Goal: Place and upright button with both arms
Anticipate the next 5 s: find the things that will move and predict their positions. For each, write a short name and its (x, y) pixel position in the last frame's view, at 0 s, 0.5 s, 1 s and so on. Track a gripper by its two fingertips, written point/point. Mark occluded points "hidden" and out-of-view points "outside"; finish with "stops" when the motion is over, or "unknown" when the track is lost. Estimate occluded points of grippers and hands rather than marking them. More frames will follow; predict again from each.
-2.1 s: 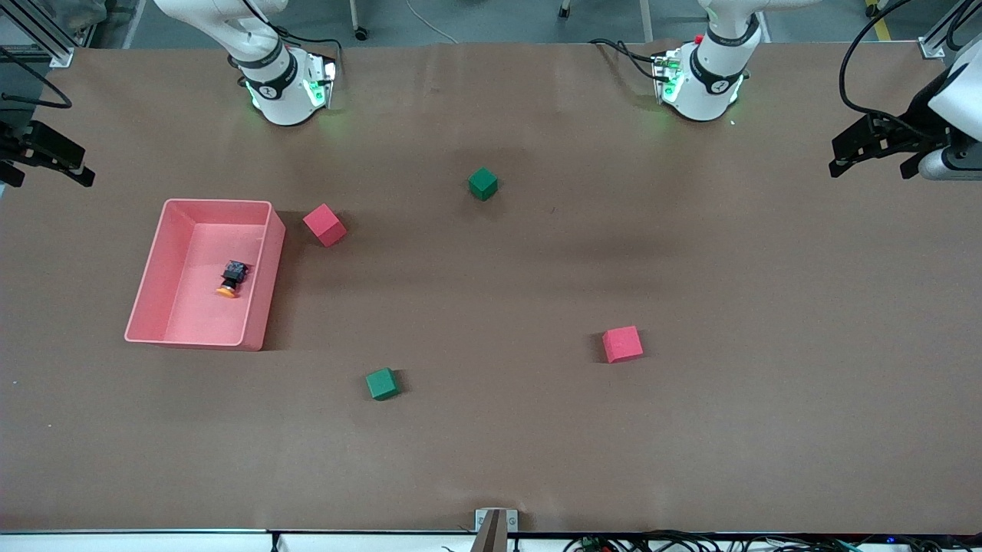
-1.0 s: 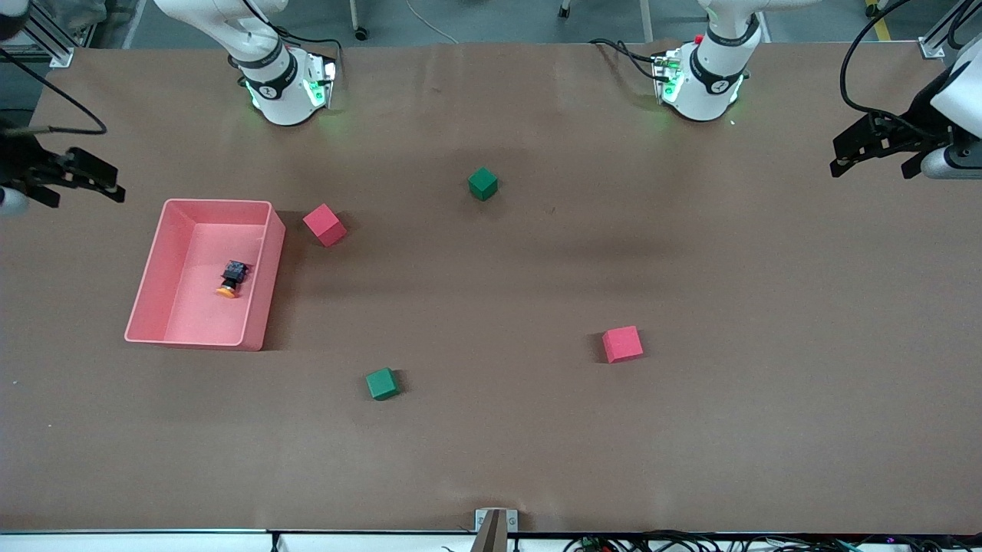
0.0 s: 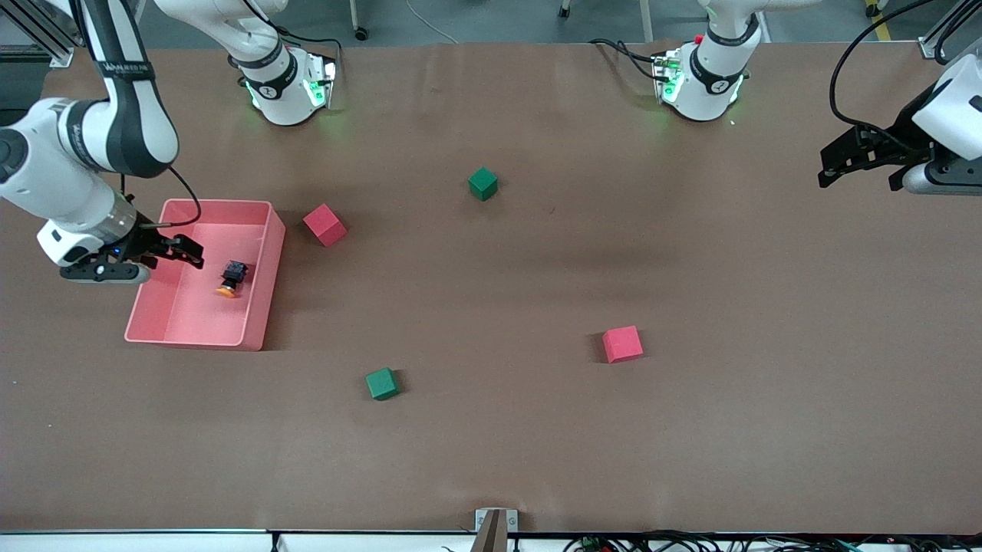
black push button with orange cap: (232, 278) (232, 278) (232, 278) (232, 278) (232, 279) (232, 279) (233, 282) (221, 277) (269, 270) (378, 267) (474, 281)
robot's left gripper: (822, 183)/(887, 186) (821, 184)/(886, 187) (820, 185)/(885, 188) (818, 191)/(882, 192) (820, 196)/(884, 196) (815, 195)/(880, 195) (815, 194)/(880, 195) (815, 193)/(881, 195) (815, 193)/(881, 195) (811, 192)/(877, 196) (795, 202)/(858, 206)
robot's right gripper: (155, 264)/(198, 264) (177, 273)/(217, 274) (190, 281)/(227, 283) (195, 285)/(231, 287) (201, 287)/(235, 291) (213, 291)/(238, 294) (222, 295)/(238, 296) (213, 296)/(230, 296) (210, 284)/(231, 284) (366, 275)/(387, 275) (454, 295)/(472, 292)

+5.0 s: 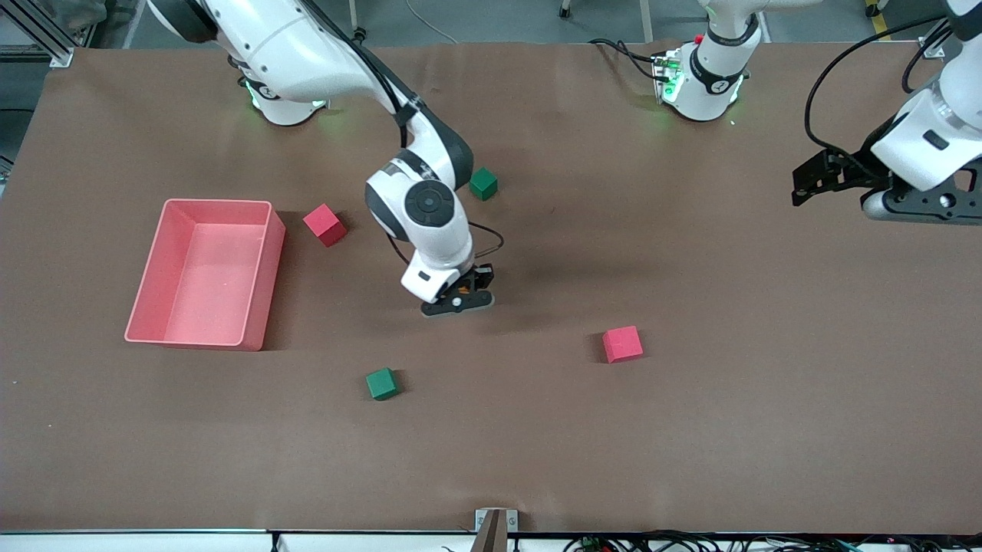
black push button with orange cap: (473, 281) (493, 284) (500, 285) (494, 284) (494, 284) (494, 284) (494, 284) (494, 284) hidden hidden hidden
robot's left gripper: (797, 201)/(860, 205) (781, 211)/(843, 217) (775, 215)/(836, 221) (762, 227)/(822, 233) (698, 258)/(752, 262) (607, 282)/(655, 286) (549, 293)/(594, 296) (506, 294)/(548, 294) (487, 292)/(528, 291) (476, 290)/(515, 288) (472, 288)/(507, 286)
robot's right gripper: (452, 296)/(470, 292) (472, 292)/(489, 288) (484, 295)/(503, 290) (469, 310)/(509, 299) (375, 310)/(425, 304) (259, 250)/(316, 255) (144, 231)/(204, 235) (63, 215)/(125, 212) (47, 216)/(110, 211) (48, 221)/(111, 215) (57, 224)/(118, 218)

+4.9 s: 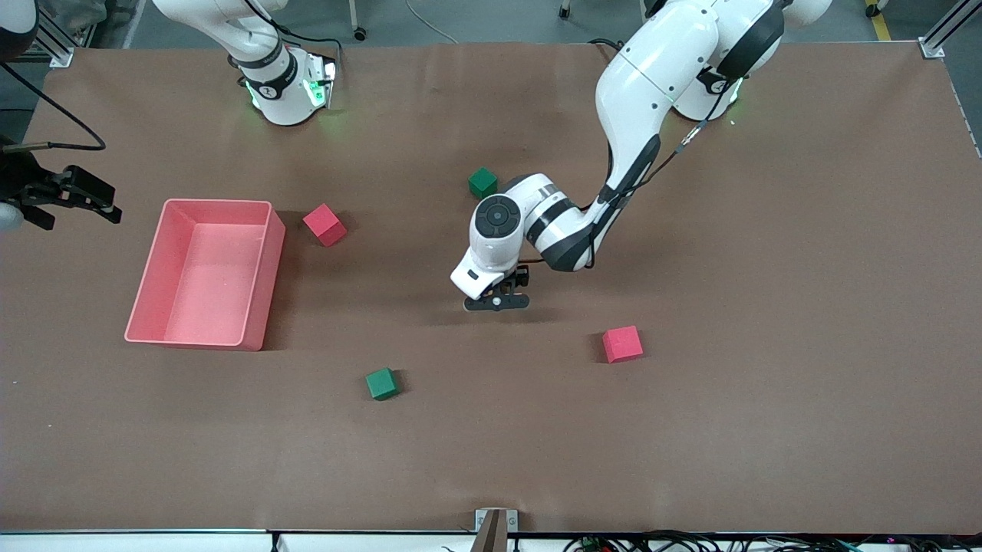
black push button with orange cap: hidden hidden (514, 291) (539, 294) hidden hidden hidden hidden (795, 297) (804, 305) (823, 319)
robot's left gripper: (472, 288)/(508, 287) (479, 289)/(504, 287) (486, 293)/(500, 292) (524, 298)/(539, 295) (610, 301)/(627, 297) (708, 289)/(727, 288) (779, 287)/(798, 288) (775, 298)/(792, 299) (783, 302)/(799, 305) (794, 311)/(810, 313) (813, 332)/(829, 330)
robot's right gripper: (55, 224)/(116, 218) (58, 225)/(120, 218) (60, 225)/(121, 218) (68, 227)/(129, 219) (74, 232)/(134, 224) (74, 232)/(134, 224) (74, 232)/(134, 224) (75, 232)/(135, 224) (79, 233)/(138, 224) (82, 234)/(141, 225) (90, 238)/(148, 228)

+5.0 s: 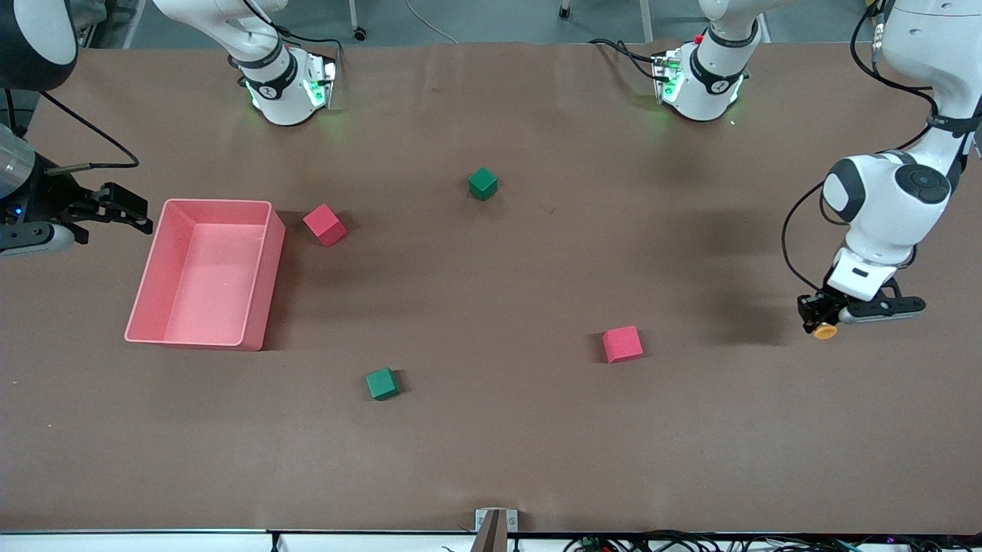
black push button with orange cap: (821, 319) (858, 316) (858, 324) (842, 335) hidden (829, 322) (826, 308) (824, 308) (822, 312) (821, 316) (817, 321)
robot's left gripper: (810, 332)/(826, 330) (846, 330)/(862, 327) (858, 330)/(875, 328) (831, 342)/(848, 335) (836, 342)/(846, 329) (831, 327)/(834, 311) (840, 313)/(839, 297) (833, 314)/(832, 299) (833, 316)/(832, 301) (830, 323)/(828, 296) (826, 328)/(823, 289)
robot's right gripper: (89, 238)/(148, 228) (92, 238)/(151, 228) (95, 238)/(153, 228) (92, 238)/(151, 228) (94, 238)/(152, 229) (96, 240)/(155, 230) (97, 245)/(156, 235) (102, 254)/(160, 245) (108, 260)/(166, 250) (109, 261)/(166, 251) (99, 260)/(156, 247)

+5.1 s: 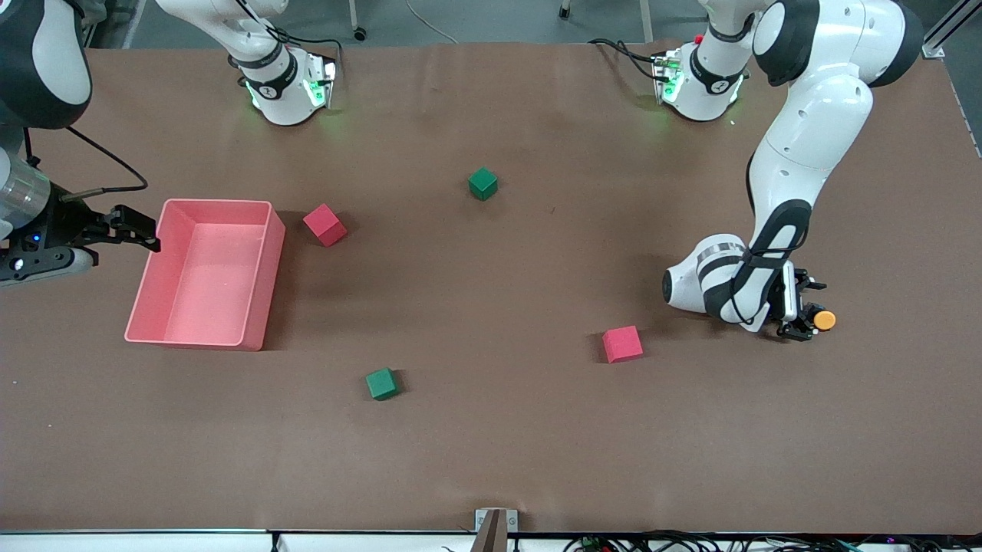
robot's left gripper: (828, 328)/(824, 289) (834, 326)/(829, 286) (837, 324)/(832, 284) (841, 323)/(835, 283) (844, 327)/(839, 287) (853, 336)/(849, 294) (877, 352)/(876, 306) (880, 367)/(898, 321) (840, 351)/(880, 315) (811, 320)/(865, 303) (828, 266)/(881, 259)
robot's right gripper: (99, 259)/(156, 247) (91, 258)/(148, 247) (85, 258)/(142, 247) (83, 259)/(140, 248) (78, 257)/(134, 247) (64, 249)/(122, 239) (47, 237)/(106, 228) (38, 230)/(98, 221) (61, 230)/(121, 222) stops

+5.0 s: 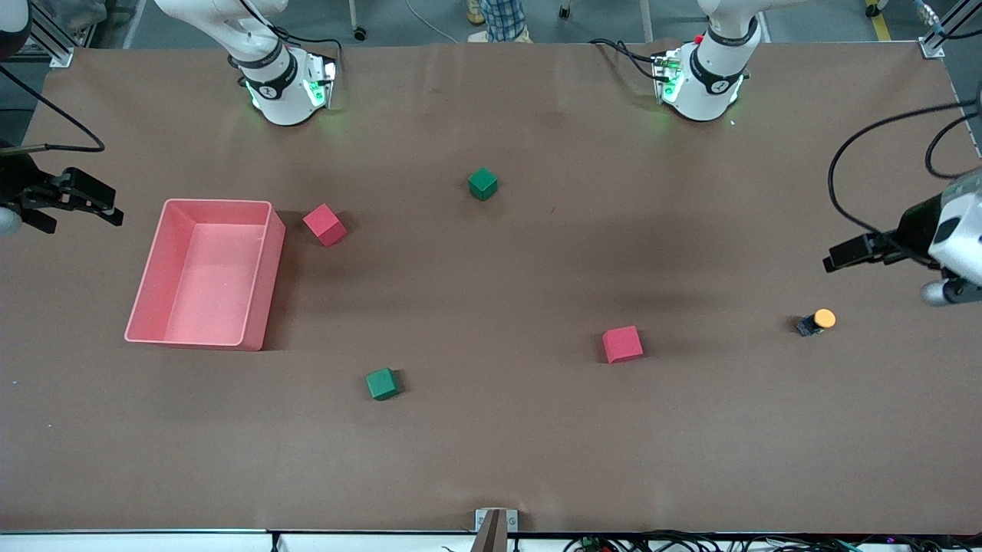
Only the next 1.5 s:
robot's left gripper: (827, 269)/(880, 262) (813, 211)/(872, 211) (822, 192)/(883, 193) (836, 186)/(898, 186)
robot's right gripper: (57, 227)/(119, 220) (34, 222)/(97, 215) (19, 210)/(83, 203) (21, 209)/(85, 203)

